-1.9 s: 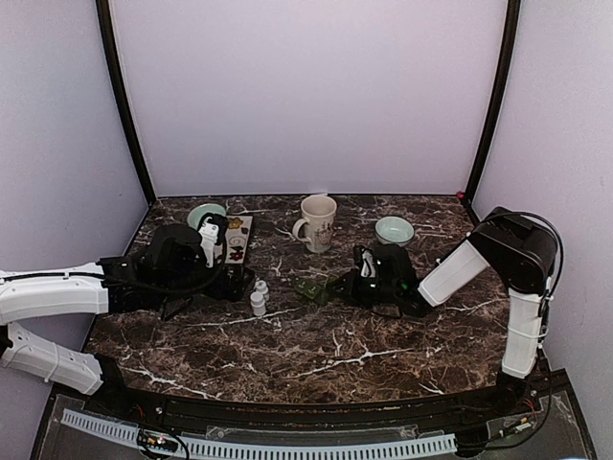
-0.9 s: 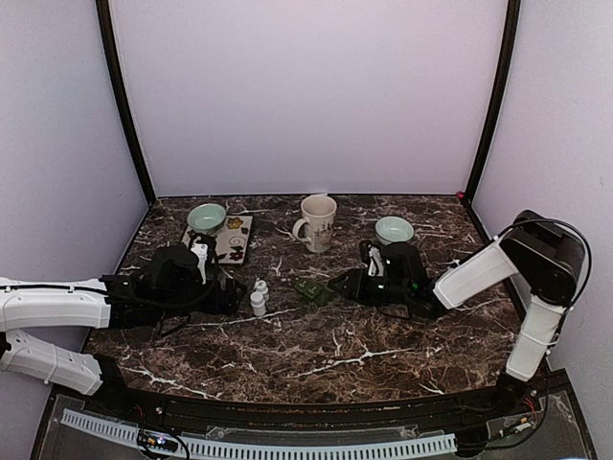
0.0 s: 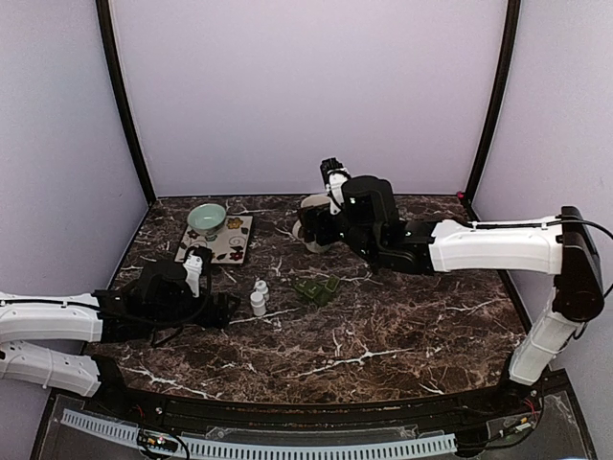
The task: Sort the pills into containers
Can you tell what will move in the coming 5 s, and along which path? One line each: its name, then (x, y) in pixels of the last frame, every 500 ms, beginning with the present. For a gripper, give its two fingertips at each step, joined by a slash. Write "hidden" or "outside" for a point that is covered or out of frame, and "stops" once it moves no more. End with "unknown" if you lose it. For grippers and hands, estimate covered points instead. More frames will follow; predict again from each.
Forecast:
white pill bottle: (258, 305) (258, 305) (258, 305) (258, 305) (258, 305) (258, 305) (258, 305) (258, 305) (270, 294) (283, 282) (309, 271)
small white bottle cap: (257, 296) (257, 296) (257, 296) hidden hidden hidden hidden hidden hidden hidden (318, 259)
robot's left gripper: (208, 291)/(239, 301) (215, 304)/(241, 314) (200, 303)/(223, 310) (195, 303)/(219, 310) (194, 302)/(218, 308) (194, 301)/(217, 307) (192, 300)/(216, 306) (192, 300)/(216, 306) (192, 300)/(216, 306) (202, 299)/(227, 308) (257, 279)/(276, 291)
robot's right gripper: (299, 212)/(334, 203) (245, 236)/(272, 223) (242, 280)/(265, 270) (247, 303)/(270, 294) (249, 303)/(271, 295) (248, 302)/(268, 295) (250, 303)/(267, 297) (250, 300)/(265, 296) (253, 299)/(263, 295) (267, 297)/(278, 294) (313, 261)/(322, 261)

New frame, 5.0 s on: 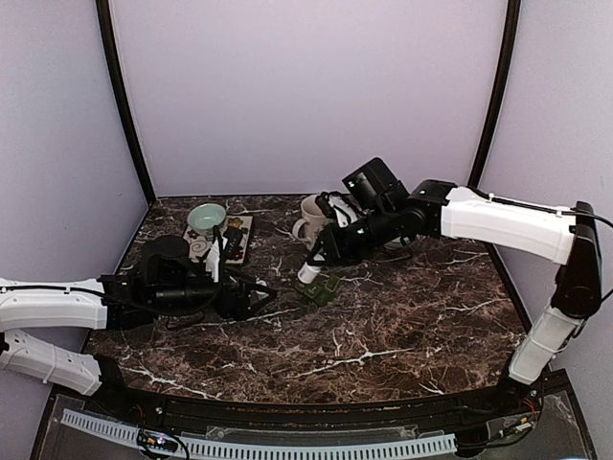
white pill bottle: (309, 271) (311, 263) (308, 257) (301, 261) (298, 264) (298, 262) (299, 259) (299, 253) (297, 255) stops
small white bottle cap: (318, 259) (323, 254) (323, 250) (315, 254) (312, 257) (310, 254) (311, 251) (311, 244) stops
robot's left gripper: (255, 280)/(275, 293) (287, 270)/(295, 268) (289, 258)/(287, 251) (292, 260)/(288, 252) (295, 265)/(291, 258) (295, 265)/(292, 259) (295, 261)/(292, 256) (298, 254)/(293, 249) (299, 261)/(294, 254) (297, 264)/(291, 256) (296, 262)/(289, 254)
robot's right gripper: (310, 260)/(319, 260) (326, 252)/(332, 255) (318, 244)/(322, 249) (310, 249)/(314, 254) (307, 251)/(311, 256) (306, 248)/(309, 254) (306, 245)/(309, 250) (308, 240)/(310, 242) (312, 251)/(313, 247) stops

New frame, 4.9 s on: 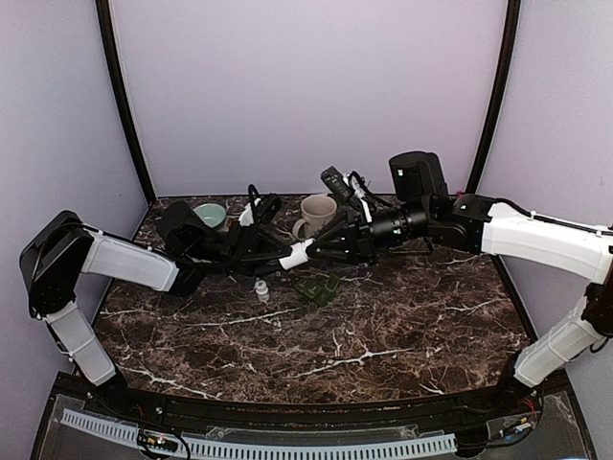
robot's left gripper: (296, 262)/(289, 254) (295, 260)/(288, 252) (298, 258)/(290, 249) (299, 258)/(292, 250) (299, 257)/(292, 249) (301, 258)/(294, 251) (299, 254)/(292, 249) (295, 255)/(290, 253) (291, 248)/(290, 249) stops
robot's right gripper: (309, 251)/(310, 244) (309, 246)/(309, 240) (312, 242)/(312, 238) (314, 245)/(313, 240) (315, 249)/(314, 241) (317, 251)/(317, 243) (324, 251)/(326, 242) (322, 234)/(327, 235) (315, 224)/(324, 234) (310, 228)/(321, 241) (308, 231)/(318, 244)

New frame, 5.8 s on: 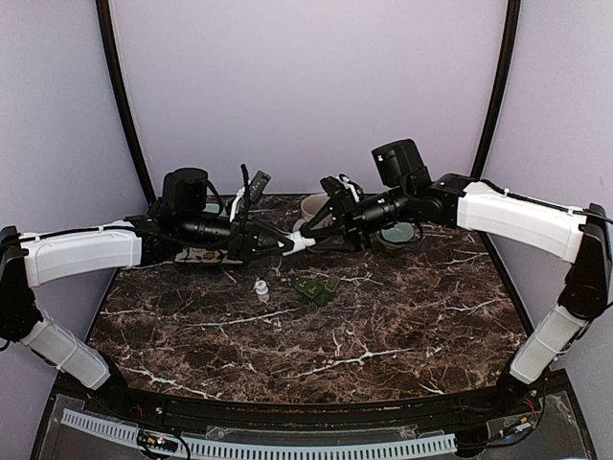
white pill bottle: (295, 243) (297, 243) (303, 241) (301, 234) (300, 239) (300, 245) (300, 252) (301, 263) (305, 280) (307, 288) (310, 289)
small white bottle cap: (309, 239) (311, 239) (316, 233) (318, 224) (324, 221) (331, 220) (337, 218) (350, 222) (361, 222) (365, 222) (367, 222)
robot's left gripper: (291, 243)/(291, 246) (293, 243)/(293, 246) (300, 242)/(297, 242) (299, 236)/(295, 233) (298, 236)/(293, 232) (298, 240)/(294, 237) (295, 255)/(293, 254) (293, 267)/(293, 267) (299, 284)/(301, 284) (302, 290)/(306, 290) (304, 293)/(309, 293)
robot's right gripper: (303, 233)/(311, 245) (304, 236)/(309, 244) (313, 237)/(317, 240) (318, 231)/(319, 229) (319, 230)/(320, 226) (325, 232)/(327, 228) (334, 225)/(337, 223) (345, 227)/(349, 225) (357, 227)/(361, 225) (360, 228)/(365, 226) (362, 228)/(367, 226)

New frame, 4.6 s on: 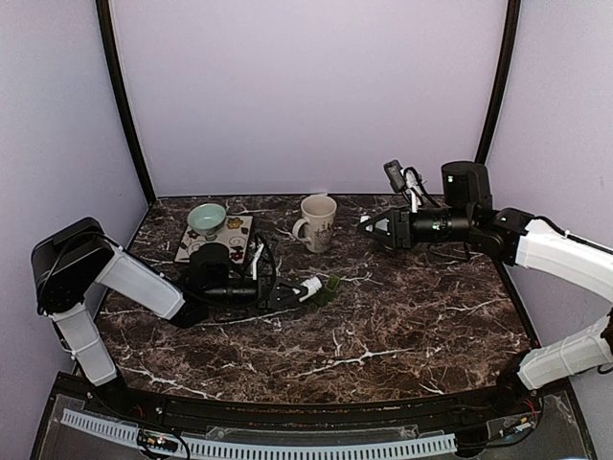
white pill bottle: (307, 289) (310, 289) (312, 290) (311, 292) (313, 294) (313, 295) (314, 290) (313, 273) (306, 255) (299, 254) (295, 262)
small white bottle cap: (366, 222) (368, 221) (371, 219) (372, 218) (372, 218) (372, 218) (370, 222) (363, 224) (347, 221) (329, 233) (319, 244)
robot's left gripper: (302, 291)/(306, 292) (304, 291)/(310, 292) (306, 292)/(312, 292) (305, 294)/(312, 294) (307, 296)/(314, 296) (307, 297)/(314, 297) (306, 296)/(313, 296) (310, 277)/(314, 278) (303, 259)/(301, 259) (296, 256)/(289, 254) (294, 266)/(286, 263)
robot's right gripper: (360, 227)/(365, 225) (362, 227)/(368, 225) (365, 225)/(370, 223) (366, 223)/(371, 221) (367, 223)/(372, 222) (367, 223)/(372, 221) (365, 228)/(369, 226) (359, 229)/(363, 227) (341, 228)/(345, 223) (323, 240)/(327, 234) (316, 256)/(319, 249)

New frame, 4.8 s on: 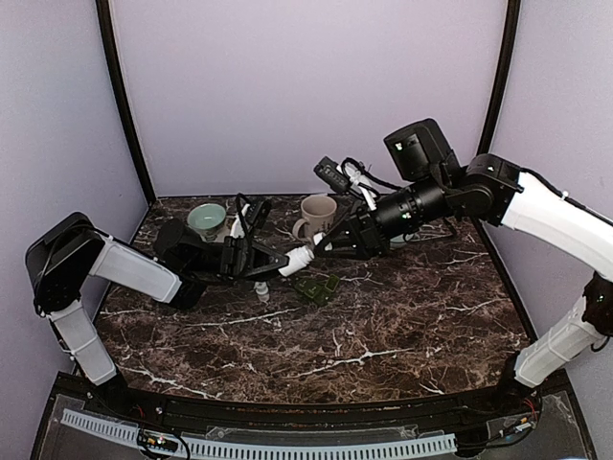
small white bottle cap: (321, 241) (316, 251) (314, 251) (312, 251) (311, 251) (311, 249) (312, 246) stops
robot's right gripper: (316, 252)/(320, 244) (314, 262)/(318, 254) (312, 262)/(316, 255) (309, 262)/(313, 254) (308, 263)/(312, 256) (309, 259)/(313, 252) stops

